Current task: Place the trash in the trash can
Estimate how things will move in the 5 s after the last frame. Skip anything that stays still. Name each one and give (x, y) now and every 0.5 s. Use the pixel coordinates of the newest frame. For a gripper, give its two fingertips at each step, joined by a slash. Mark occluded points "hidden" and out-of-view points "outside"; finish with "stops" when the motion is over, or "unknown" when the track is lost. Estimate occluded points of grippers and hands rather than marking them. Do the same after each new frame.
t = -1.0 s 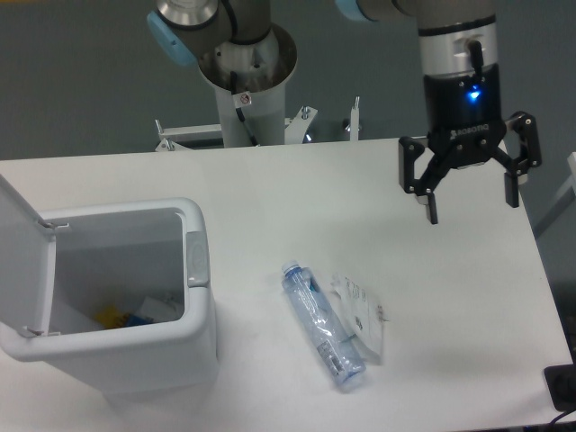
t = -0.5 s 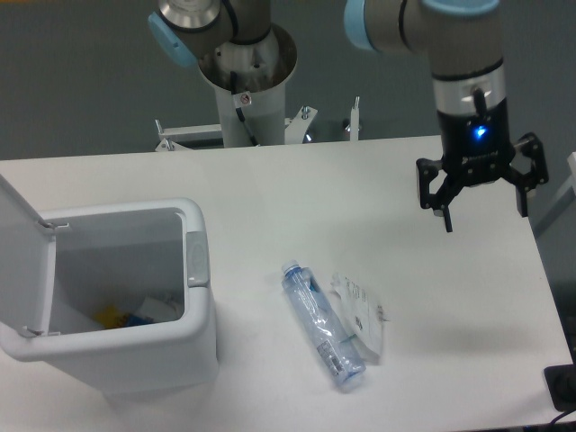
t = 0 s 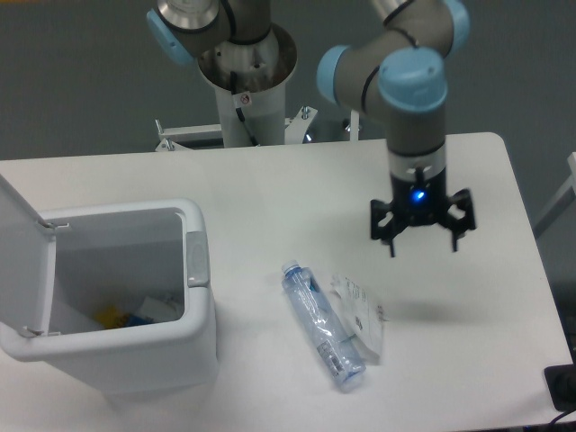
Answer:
white plastic wrapper: (361, 315) (361, 315) (361, 315) (361, 315) (370, 321) (372, 334) (399, 341) (274, 295) (117, 267) (132, 297) (146, 308)
gripper: (441, 250)/(386, 254) (389, 271)/(340, 265) (376, 278)/(329, 268) (383, 292)/(336, 282) (366, 294)/(358, 293) (374, 293)/(374, 293) (419, 317)/(419, 317) (279, 260)/(279, 260) (111, 231)/(111, 231) (141, 224)/(69, 209) (314, 230)/(243, 234)

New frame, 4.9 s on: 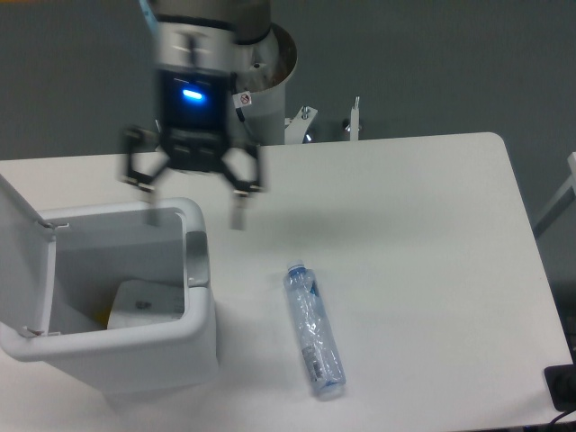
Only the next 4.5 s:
clear plastic bottle: (315, 331) (317, 331) (318, 330) (318, 330) (318, 330) (325, 330) (337, 330) (360, 327) (289, 312) (161, 308)
gripper: (211, 219)/(134, 212) (418, 300)/(361, 313) (381, 344)/(327, 346) (354, 358)/(303, 359) (355, 362)/(305, 365) (345, 364)/(314, 367) (352, 369)/(320, 372) (426, 393)/(378, 401) (311, 324)/(247, 320) (159, 344)/(98, 331)

